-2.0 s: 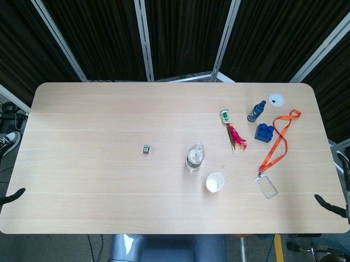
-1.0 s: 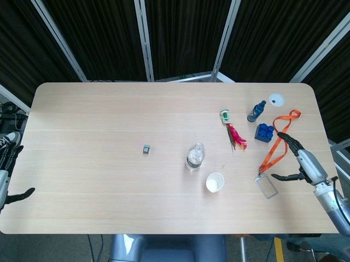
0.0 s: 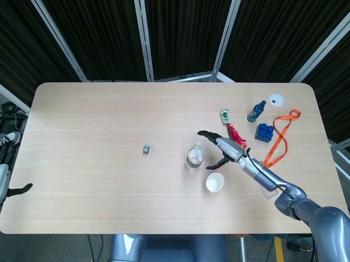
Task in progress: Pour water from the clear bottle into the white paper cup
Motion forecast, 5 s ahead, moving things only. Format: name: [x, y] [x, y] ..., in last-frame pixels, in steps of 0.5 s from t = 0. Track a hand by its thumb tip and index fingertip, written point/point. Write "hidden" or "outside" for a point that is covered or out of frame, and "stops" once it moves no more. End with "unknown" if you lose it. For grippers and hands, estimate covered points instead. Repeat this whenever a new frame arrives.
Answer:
clear plastic water bottle: [195, 157] [195, 157] [195, 157] [195, 156] [196, 156] [204, 145] [238, 144] [255, 166] [253, 171] [248, 169] [247, 166]
right robot hand: [206, 168]/[197, 133] [197, 167]/[189, 133] [191, 168]/[184, 135] [189, 167]/[182, 144] [188, 166]/[186, 150] [195, 155]/[194, 141] [228, 154]/[228, 139] [248, 175]/[247, 157] [254, 181]/[247, 160] [249, 178]/[240, 157] [244, 176]/[235, 155]

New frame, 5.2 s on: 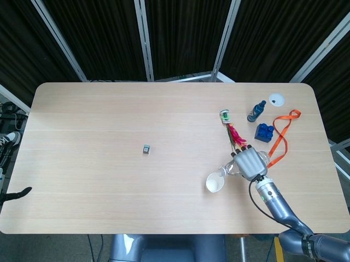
clear plastic water bottle: [246, 164] [246, 165] [247, 163] [248, 162] [248, 161] [246, 161] [242, 160] [230, 151] [217, 150] [214, 152] [215, 153]
right robot hand: [242, 175]/[232, 155] [241, 175]/[231, 157] [241, 175]/[231, 156] [242, 175]/[232, 155] [242, 175]/[233, 155] [241, 174]/[233, 153] [237, 170]/[231, 150] [221, 159]/[222, 143] [208, 159]/[209, 145] stops

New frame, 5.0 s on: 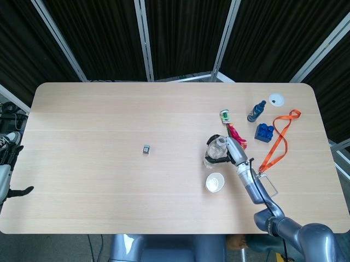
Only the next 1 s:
right robot hand: [206, 157]/[207, 144] [208, 160]/[208, 137] [217, 167]/[217, 134]

